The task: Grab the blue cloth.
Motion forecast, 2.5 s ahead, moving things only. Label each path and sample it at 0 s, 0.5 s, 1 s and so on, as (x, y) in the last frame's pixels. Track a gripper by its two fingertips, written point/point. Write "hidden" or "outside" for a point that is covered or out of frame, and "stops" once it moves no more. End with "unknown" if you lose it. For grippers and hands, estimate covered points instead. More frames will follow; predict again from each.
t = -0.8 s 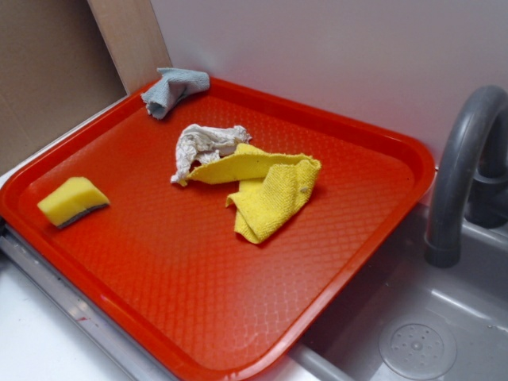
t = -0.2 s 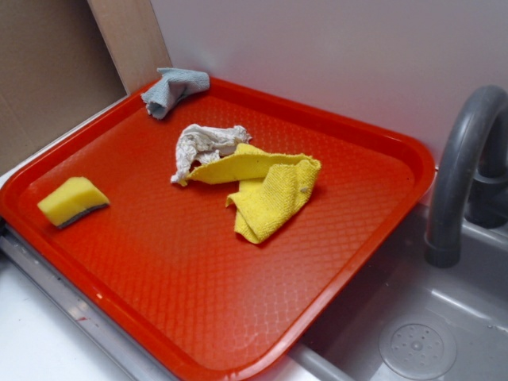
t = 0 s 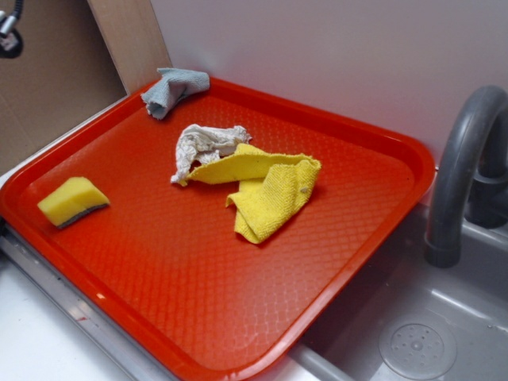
blue cloth: (174, 90) (174, 90) (174, 90) (176, 92) (171, 93) (149, 81)
robot's right gripper: outside/(10, 52) (63, 76)/(105, 70) (142, 91)/(182, 87) (164, 99)/(195, 98) (166, 99)/(179, 100) (142, 86)/(153, 87)

